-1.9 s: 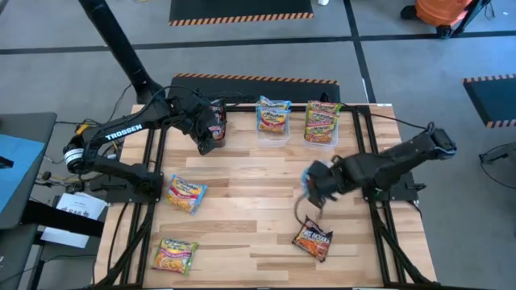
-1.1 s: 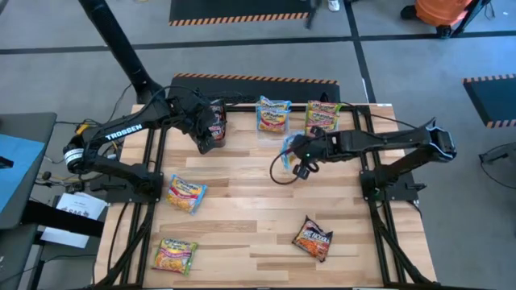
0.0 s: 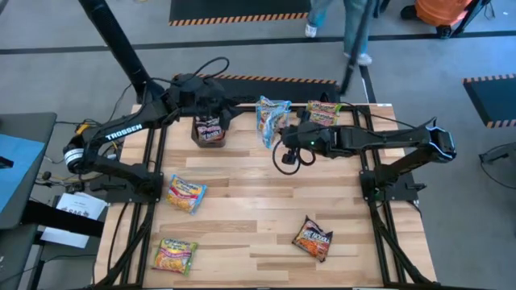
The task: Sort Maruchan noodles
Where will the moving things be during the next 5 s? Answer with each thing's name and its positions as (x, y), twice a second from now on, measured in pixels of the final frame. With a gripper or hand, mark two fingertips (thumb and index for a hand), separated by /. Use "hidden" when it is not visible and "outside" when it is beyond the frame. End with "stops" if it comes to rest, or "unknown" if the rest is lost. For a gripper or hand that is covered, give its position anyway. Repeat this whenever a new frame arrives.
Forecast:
blue Maruchan noodle packet: (273, 126) (272, 116) (270, 111) (267, 115) (265, 118) (264, 118) (264, 118) (272, 117) (274, 118) (274, 121) (273, 124)
orange shop vacuum: (443, 3) (443, 3) (443, 3) (443, 3) (442, 4) (438, 6) (435, 9) (436, 13) (441, 18) (449, 23) (455, 26)
human hand: outside outside (424, 37)/(414, 47) (410, 75)/(404, 85) (405, 108)/(401, 118) (433, 125)/(428, 135) (452, 140)/(446, 149) (429, 165)/(421, 175) (429, 174)/(421, 184) (449, 174)/(440, 184) (449, 172)/(439, 181)
robot's left gripper: (240, 103)/(244, 109) (252, 111)/(255, 120) (257, 116)/(260, 125) (257, 115)/(261, 124) (257, 117)/(260, 124) (257, 121)/(258, 123) (254, 116)/(254, 117) (266, 112)/(266, 112) (270, 115)/(270, 116) (270, 120)/(271, 120) (268, 120)/(269, 120)
robot's right gripper: (276, 130)/(276, 130) (273, 111)/(274, 111) (271, 120)/(271, 120) (266, 124)/(266, 124) (262, 130)/(262, 129) (261, 131)/(263, 128) (270, 124)/(276, 115) (288, 116)/(294, 107) (288, 122)/(293, 113) stops

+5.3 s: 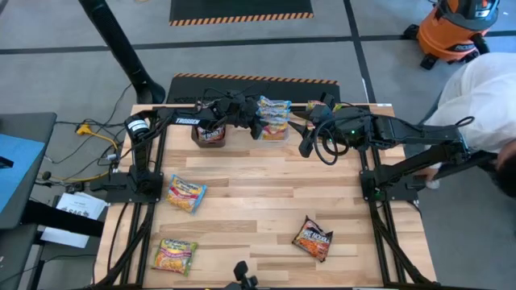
human hand: (427, 170)/(418, 179) (436, 170)/(428, 181) (461, 172)/(454, 183) (456, 192)/(449, 203) outside outside (475, 163)/(467, 173) (467, 162)/(458, 167) (483, 179)/(472, 186) outside outside
robot's left gripper: (267, 120)/(268, 123) (265, 113)/(268, 117) (254, 103)/(257, 108) (235, 114)/(236, 120) (215, 130)/(216, 136) (198, 142)/(199, 149) (198, 137)/(199, 143) (198, 145)/(201, 153) stops
robot's right gripper: (288, 122)/(293, 113) (288, 123)/(293, 113) (288, 125)/(294, 116) (288, 127)/(294, 117) (289, 136)/(293, 127) (301, 170)/(306, 161) (308, 202)/(314, 193) (316, 229)/(322, 219) (318, 252)/(323, 241) (315, 253)/(321, 242) (314, 249)/(320, 242)

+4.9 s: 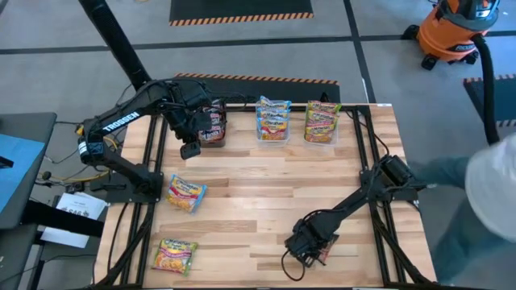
black fire noodle packet: (318, 242) (319, 242) (297, 212) (276, 182) (257, 161) (252, 150) (253, 144) (253, 144) (252, 144) (245, 143) (231, 139)
orange shop vacuum: (456, 27) (458, 30) (461, 32) (465, 35) (466, 35) (466, 35) (467, 36) (469, 38) stops
robot's left gripper: (199, 144)/(200, 153) (199, 144)/(200, 153) (198, 145)/(200, 153) (209, 139)/(214, 146) (223, 131)/(229, 135) (227, 130)/(233, 133) (236, 130)/(242, 131) (243, 136)/(250, 138) (241, 139)/(244, 141) (240, 139)/(241, 141) (224, 137)/(225, 139)
robot's right gripper: (314, 251)/(321, 241) (317, 246)/(318, 246) (305, 220)/(305, 219) (281, 187)/(281, 187) (265, 168)/(265, 167) (260, 155)/(260, 155) (261, 148)/(261, 147) (260, 148)/(260, 148) (260, 148)/(260, 148) (260, 152)/(260, 148) (265, 155)/(266, 147)

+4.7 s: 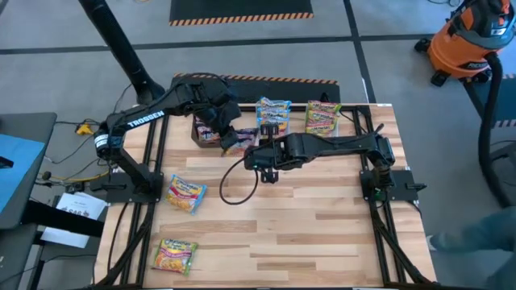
black fire noodle packet: (240, 142) (224, 138) (213, 127) (212, 126) stops
robot's left gripper: (235, 137)/(236, 138) (219, 137)/(220, 139) (203, 117)/(204, 119) (204, 120)/(204, 122) (199, 122)/(200, 124) (200, 124)/(201, 126) (200, 122)/(201, 124) (197, 120)/(199, 123) (197, 116)/(200, 122) (197, 107)/(201, 113) (201, 129)/(204, 135)
robot's right gripper: (260, 153)/(260, 146) (270, 156)/(271, 148) (275, 160)/(276, 152) stops

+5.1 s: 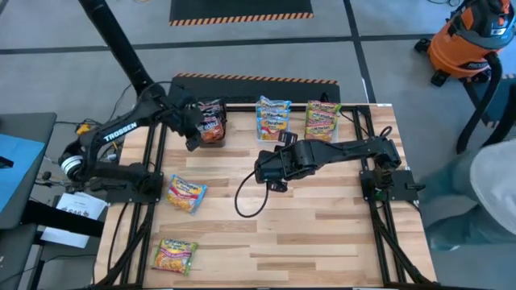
robot's left gripper: (201, 134)/(204, 139) (204, 138)/(207, 143) (203, 138)/(206, 143) (211, 136)/(213, 141) (209, 137)/(212, 142) (210, 139)/(213, 144) (210, 130)/(213, 136) (197, 134)/(200, 140) (188, 145)/(191, 150) (193, 162)/(194, 167) (202, 166)/(202, 171)
robot's right gripper: (274, 161)/(276, 153) (274, 161)/(276, 153) (274, 160)/(276, 152) (274, 160)/(276, 152) (274, 160)/(276, 152) (274, 160)/(276, 152) (274, 160)/(276, 152) (275, 167)/(277, 159) (275, 170)/(277, 162) (276, 178)/(277, 170) (276, 181)/(278, 174)

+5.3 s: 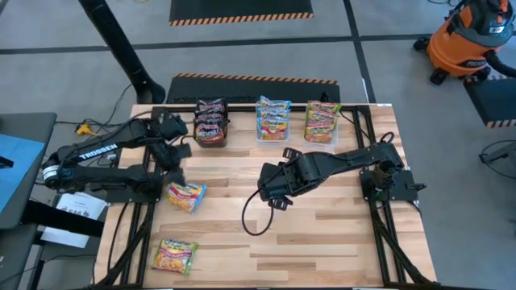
blue Maruchan noodle packet: (185, 194) (185, 194) (185, 194) (186, 194) (186, 192) (188, 189) (199, 191) (210, 189) (219, 187) stops
orange shop vacuum: (470, 39) (471, 39) (482, 40) (489, 40) stops
robot's left gripper: (187, 179)/(188, 184) (178, 183)/(180, 190) (178, 189)/(180, 196) (180, 191)/(184, 197) (180, 186)/(184, 192) (183, 186)/(185, 188) (199, 190)/(199, 190) (207, 189)/(207, 189) (218, 185)/(218, 185) (221, 183)/(221, 183) (223, 167)/(223, 167)
robot's right gripper: (276, 181)/(278, 174) (276, 181)/(278, 173) (276, 181)/(278, 173) (276, 181)/(278, 173) (276, 181)/(278, 173) (274, 181)/(276, 173) (273, 175)/(276, 168) (272, 168)/(275, 160) (262, 159)/(264, 154) (262, 152)/(263, 148) (258, 186)/(259, 180)

